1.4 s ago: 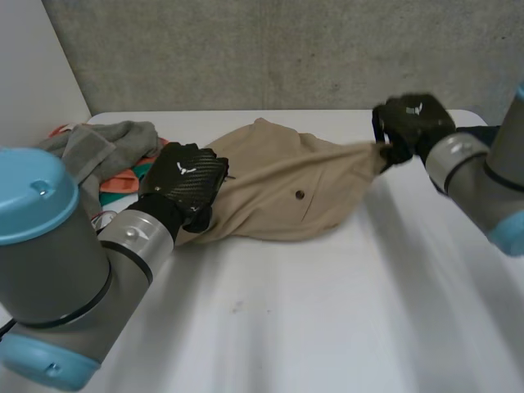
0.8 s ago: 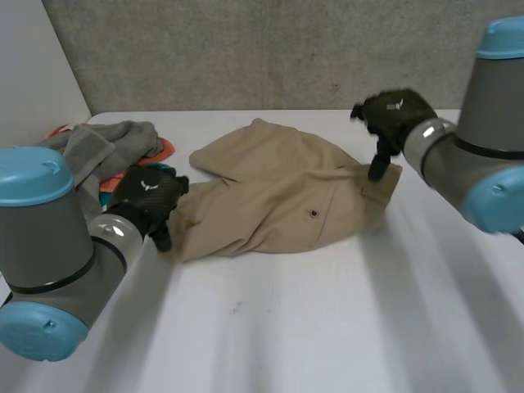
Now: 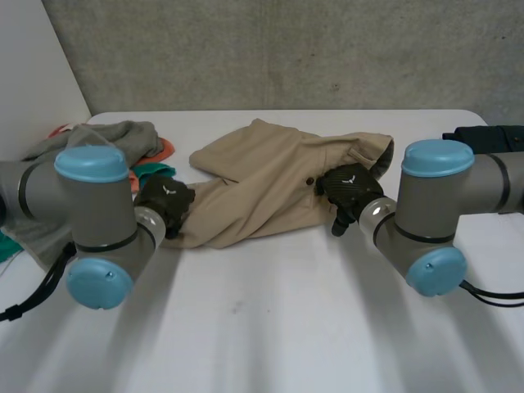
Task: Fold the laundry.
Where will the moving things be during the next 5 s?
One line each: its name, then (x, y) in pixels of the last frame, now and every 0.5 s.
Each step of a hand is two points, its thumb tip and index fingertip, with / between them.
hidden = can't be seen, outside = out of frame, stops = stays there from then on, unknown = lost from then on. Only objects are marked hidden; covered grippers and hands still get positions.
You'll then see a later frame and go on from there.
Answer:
tan shorts: (273, 183) (268, 168) (270, 154) (282, 143) (286, 184) (287, 208) (285, 207) stops
left robot hand: (173, 233)/(188, 203) (167, 190)/(178, 168) (164, 165)/(172, 147) outside outside (189, 191)/(216, 131) (204, 228)/(226, 188) (219, 234)/(251, 176) (311, 311)/(357, 269) (288, 300)/(324, 264) (266, 289)/(290, 260)
right robot hand: (337, 233)/(318, 192) (341, 192)/(329, 167) (344, 168)/(335, 152) outside outside (396, 229)/(360, 168) (392, 257)/(360, 198) (395, 264)/(359, 210) (403, 264)/(369, 212) (399, 261)/(368, 214) (395, 257)/(366, 216)

